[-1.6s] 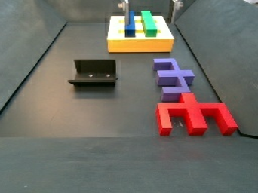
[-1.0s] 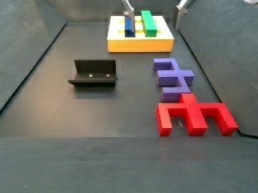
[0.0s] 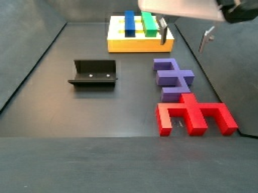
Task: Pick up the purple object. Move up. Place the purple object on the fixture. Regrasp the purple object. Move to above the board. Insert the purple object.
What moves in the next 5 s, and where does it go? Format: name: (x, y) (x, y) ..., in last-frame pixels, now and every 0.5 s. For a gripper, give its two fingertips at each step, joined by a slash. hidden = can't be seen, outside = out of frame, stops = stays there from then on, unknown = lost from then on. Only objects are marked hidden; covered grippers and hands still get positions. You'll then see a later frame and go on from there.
purple three-pronged block: (174, 79) (174, 79) (174, 79) (174, 79) (174, 79) (174, 79) (174, 79) (173, 78) (172, 78) (172, 76) (171, 73)
gripper: (164, 43)/(199, 49) (173, 47)/(203, 58) (178, 52)/(200, 67) (182, 53)/(195, 69) (182, 60)/(194, 76) (182, 65)/(191, 81) (181, 69)/(190, 86) (182, 73)/(186, 81) (183, 74)/(187, 82) (183, 75)/(187, 82) (184, 68)/(188, 75)

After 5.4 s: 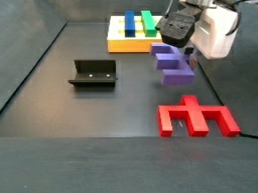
purple three-pronged block: (173, 64) (163, 62) (152, 55) (140, 48) (128, 43) (118, 40) (109, 39) (103, 39) (97, 39) (94, 49) (91, 59)
gripper: (186, 60)/(190, 67) (173, 56)/(179, 62) (161, 47)/(168, 54) (149, 37)/(157, 44) (137, 29)/(145, 37) (126, 25)/(135, 34) (113, 23)/(124, 30) (103, 21)/(115, 27) (92, 18)/(106, 22) (88, 31)/(101, 34) (85, 40)/(98, 42)

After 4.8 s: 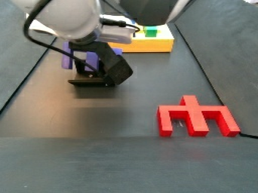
purple three-pronged block: (92, 56) (89, 62) (90, 64) stops
gripper: (87, 37)/(100, 38) (83, 45)/(96, 47) (75, 46)/(104, 48) (73, 43)/(102, 46) (70, 42)/(100, 44) (69, 43)/(99, 44) (68, 44)/(98, 45) (71, 43)/(101, 44) (74, 40)/(104, 41) (76, 39)/(106, 42) (77, 39)/(108, 42)

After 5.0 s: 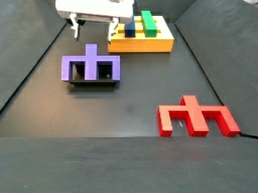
purple three-pronged block: (91, 66) (91, 66) (92, 66) (94, 64) (95, 64) (96, 64) (95, 55) (87, 10) hidden hidden hidden
gripper: (77, 39)/(108, 42) (79, 48)/(109, 50) (80, 52)/(109, 54) (88, 53)/(101, 54) (87, 53)/(100, 54) (88, 53)/(102, 54) (91, 52)/(104, 52) outside outside outside outside

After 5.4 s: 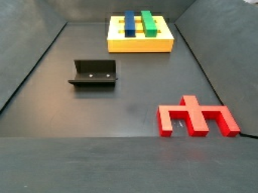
purple three-pronged block: hidden hidden hidden (142, 1) (142, 1) (140, 2) (138, 3) (140, 4) (140, 5) (141, 7) (139, 9)

